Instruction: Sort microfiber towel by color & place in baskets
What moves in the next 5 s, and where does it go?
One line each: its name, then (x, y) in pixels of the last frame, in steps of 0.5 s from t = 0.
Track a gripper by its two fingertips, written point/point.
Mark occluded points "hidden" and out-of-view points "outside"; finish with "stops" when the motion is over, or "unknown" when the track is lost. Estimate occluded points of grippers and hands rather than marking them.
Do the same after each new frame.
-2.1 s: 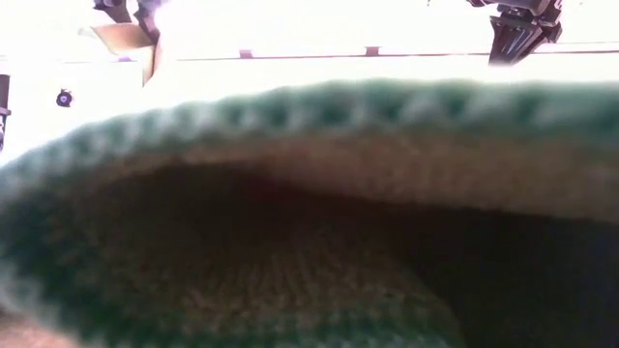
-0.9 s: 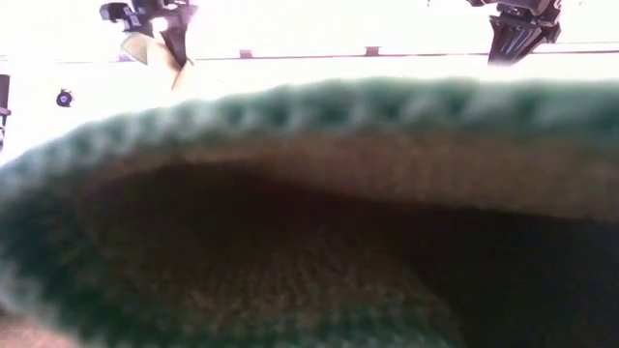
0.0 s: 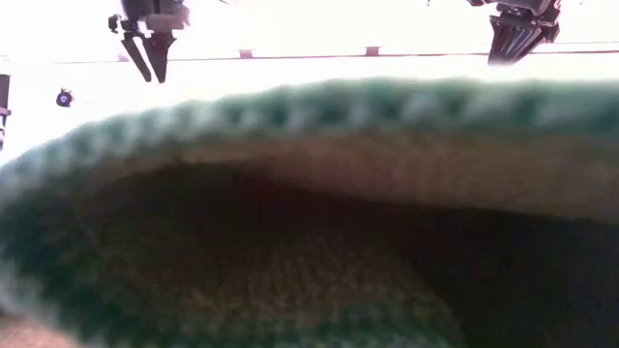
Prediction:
robot's left gripper: (149, 82)/(162, 84) (140, 75)/(156, 71) (115, 47)/(124, 20) (35, 35)/outside outside outside outside outside outside outside outside
robot's right gripper: (487, 77)/(489, 78) (483, 76)/(486, 77) (484, 77)/(486, 78) (499, 102)/(501, 102) stops

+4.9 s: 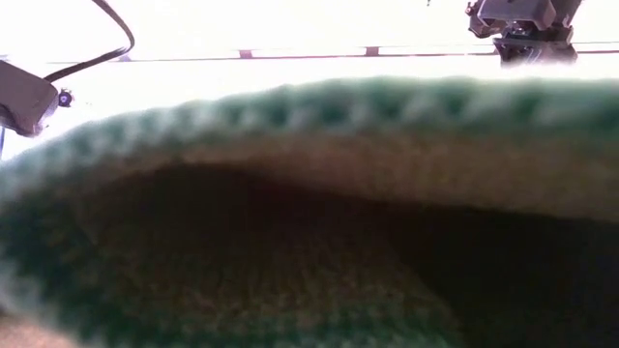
green microfiber towel: hidden hidden (6, 141) (9, 94) (12, 47) (14, 19) hidden hidden hidden hidden hidden
robot's right gripper: (499, 102)/(502, 104) (491, 108)/(494, 110) (494, 113)/(497, 115) stops

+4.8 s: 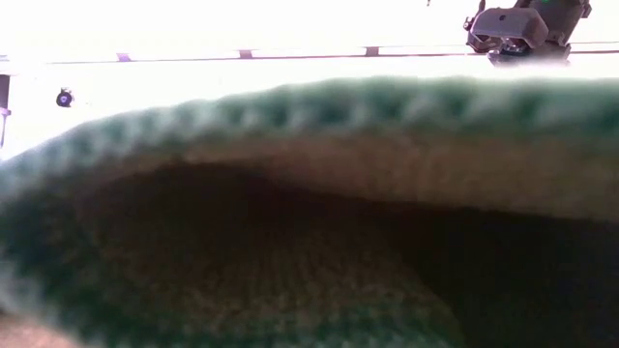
green microfiber towel: hidden hidden hidden hidden hidden (33, 25) (91, 15) (124, 26) (160, 49) (148, 63) (139, 72)
robot's right gripper: (494, 117)/(498, 119) (491, 116)/(495, 118) (491, 116)/(495, 118) (491, 116)/(494, 118) (490, 116)/(493, 117) (487, 115)/(491, 117) (492, 121)/(495, 123) (504, 134)/(506, 135) (496, 130)/(499, 131) (453, 95)/(456, 98) (441, 79)/(444, 83)

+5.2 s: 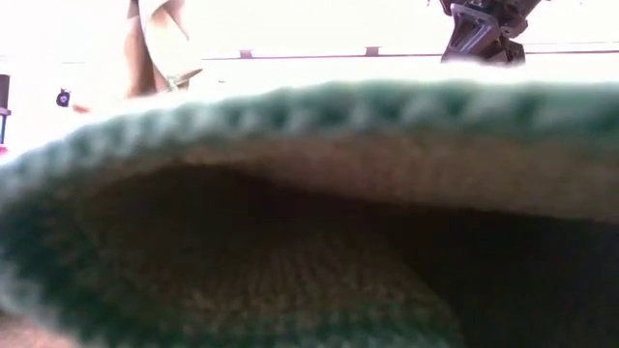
green microfiber towel: (140, 77) (143, 85) (142, 87) (145, 92) (145, 107) (144, 124) (143, 138) stops
robot's left gripper: (146, 4)/(146, 4) (141, 22)/(142, 22) (133, 12)/(134, 12) (143, 20)/(143, 20) (140, 24)/(145, 26) (147, 33)/(156, 34) (145, 79)/(151, 81) (141, 70)/(145, 68) (146, 50)/(152, 43) (195, 73)/(199, 60) (225, 37)/(225, 17)

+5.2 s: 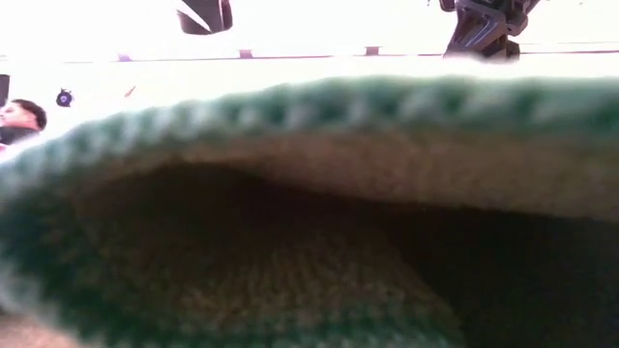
green microfiber towel: (324, 220) (324, 220) (324, 220) (328, 215) (333, 206) (332, 200) (321, 188) (309, 179) (308, 150) (297, 106) (275, 79)
robot's left gripper: (221, 28)/(217, 3) (249, 4)/outside (293, 76)/(290, 41) (298, 138)/(305, 88) (291, 243)/(303, 208) (331, 306)/(352, 284) (337, 304)/(343, 298) (377, 191)/(378, 190) (353, 19)/(353, 18) (299, 15)/(299, 14) (274, 15)/(275, 15)
robot's right gripper: (442, 76)/(444, 81) (445, 81)/(447, 86) (451, 83)/(452, 88) (471, 96)/(470, 100) (474, 97)/(473, 101) (480, 97)/(479, 101) stops

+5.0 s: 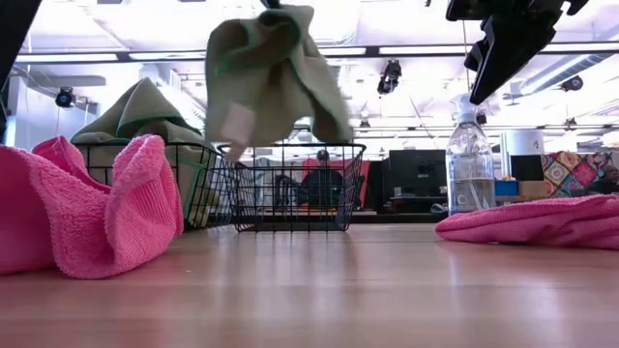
green microfiber towel: (275, 79) (194, 63) (158, 100) (160, 106) (176, 122) (198, 149) stops
robot's left gripper: (274, 15)/(275, 15) outside (159, 65)/(159, 65) (155, 62)/(158, 61) (154, 52)/(163, 52) (177, 29)/(184, 20) outside (133, 5)/outside (123, 40)/(128, 31) (106, 17)/(98, 1) (52, 19)/outside
robot's right gripper: (480, 97)/(477, 100) (468, 99)/(466, 101) (465, 98)/(464, 100) (465, 98)/(464, 100) (465, 98)/(464, 100) (465, 98)/(464, 100) (467, 100)/(467, 102) (466, 99)/(466, 101) (464, 98)/(465, 101) (445, 91)/(447, 94) (434, 83)/(437, 86)

